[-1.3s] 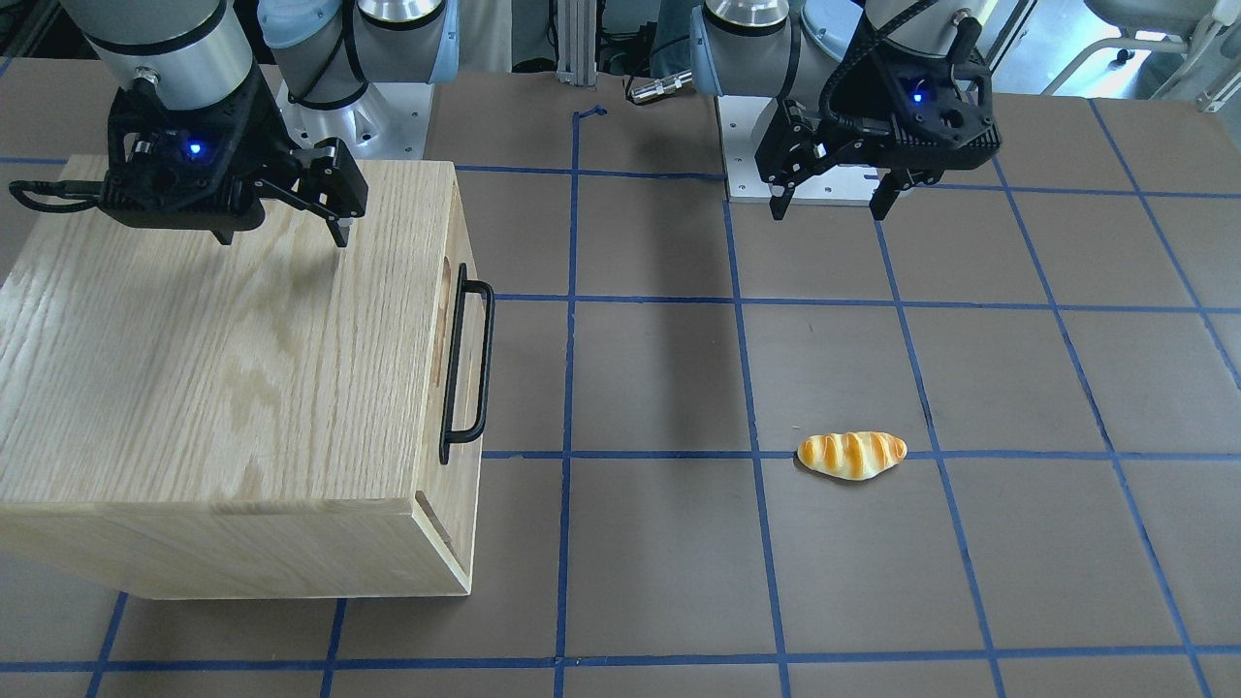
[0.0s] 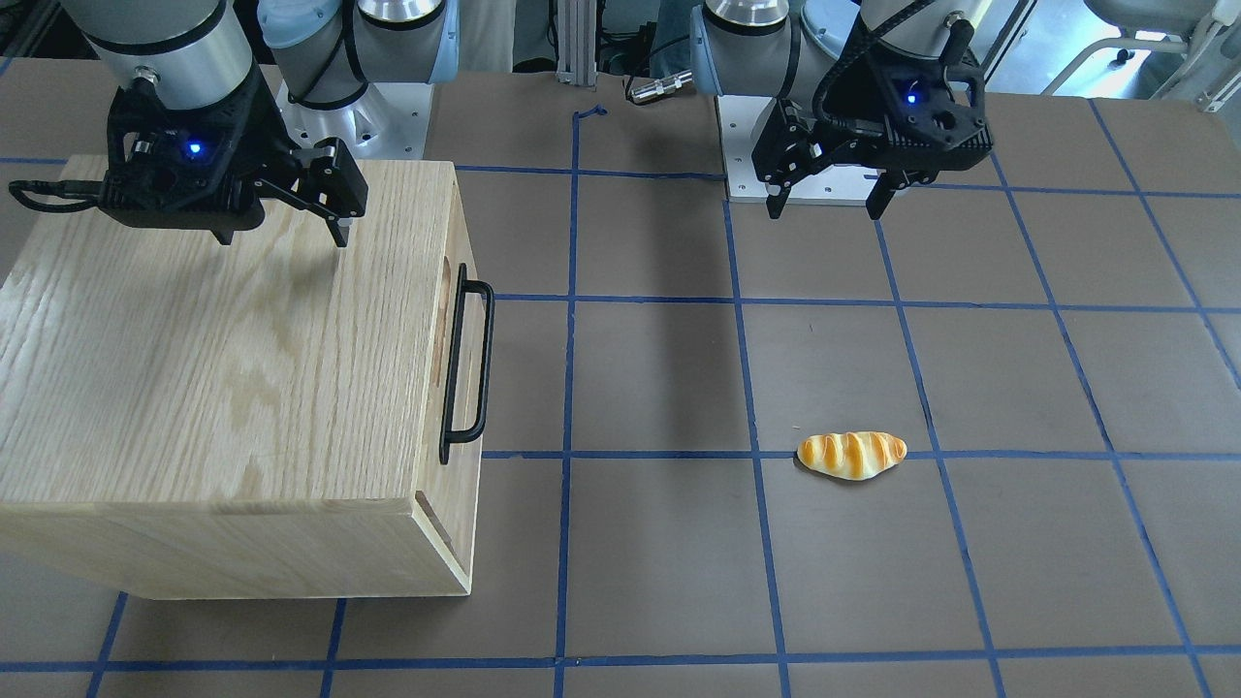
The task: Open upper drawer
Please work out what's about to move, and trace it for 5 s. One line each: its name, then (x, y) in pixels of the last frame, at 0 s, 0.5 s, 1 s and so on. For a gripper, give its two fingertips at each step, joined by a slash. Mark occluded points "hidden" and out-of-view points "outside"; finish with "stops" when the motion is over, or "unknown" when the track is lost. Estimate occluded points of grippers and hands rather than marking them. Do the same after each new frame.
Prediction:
upper wooden drawer with black handle: (314, 363) (314, 363) (314, 363) (320, 363) (338, 363) (386, 363) (474, 363) (543, 363) (559, 363) (575, 363) (582, 363)
robot's left gripper: (870, 208)/(776, 211) (778, 265)/(687, 267) (643, 327)/(556, 322) (576, 349)/(491, 339) (574, 363)/(491, 350) (644, 383)/(562, 373) (733, 393)/(654, 387) (802, 390)/(724, 386) (835, 362)/(755, 359) (863, 232)/(772, 229) (881, 195)/(785, 194)

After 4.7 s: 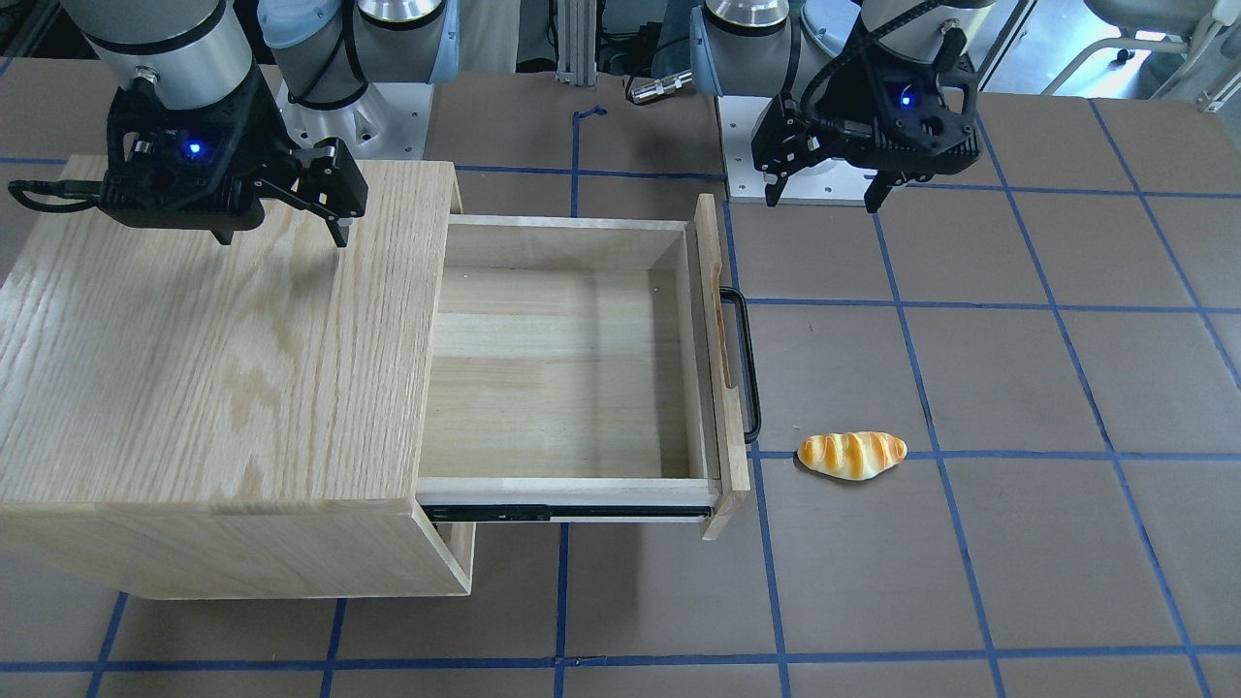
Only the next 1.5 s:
robot's left gripper: (869, 200)/(776, 198) (892, 208)/(795, 207) (905, 235)/(804, 235) (909, 226)/(807, 227)

